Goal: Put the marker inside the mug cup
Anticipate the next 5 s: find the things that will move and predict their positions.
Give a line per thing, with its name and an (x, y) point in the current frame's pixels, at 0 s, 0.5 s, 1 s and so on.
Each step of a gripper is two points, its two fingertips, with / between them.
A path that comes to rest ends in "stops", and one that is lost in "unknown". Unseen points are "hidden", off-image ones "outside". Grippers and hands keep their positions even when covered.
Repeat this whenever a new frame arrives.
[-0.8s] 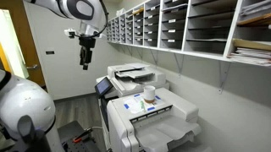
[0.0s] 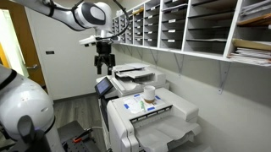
green and white marker: (143, 106) (143, 106) (143, 106) (143, 106) (143, 106) (143, 106) (143, 106) (141, 106) (141, 106) (140, 106) (136, 96)
gripper: (110, 75)/(100, 74) (131, 81)/(119, 83) (132, 87)/(118, 87) (142, 97)/(128, 96) (145, 97)/(133, 97) (146, 101)/(134, 100) (142, 106)/(132, 105) (144, 106)/(134, 105) (142, 105)/(136, 105) (140, 105)/(138, 105) (136, 96)/(133, 96)

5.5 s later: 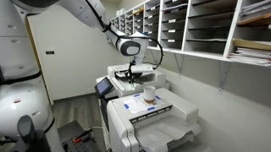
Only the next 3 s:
green and white marker: (132, 84) (131, 82) (135, 74) (141, 78) (146, 80) (148, 88) (151, 92)
gripper: (132, 83)/(130, 83) (131, 81)/(129, 82) (136, 70)/(133, 70) (141, 75)/(139, 75) (147, 76)/(145, 76) (149, 84)/(147, 84) (152, 80)/(144, 80)

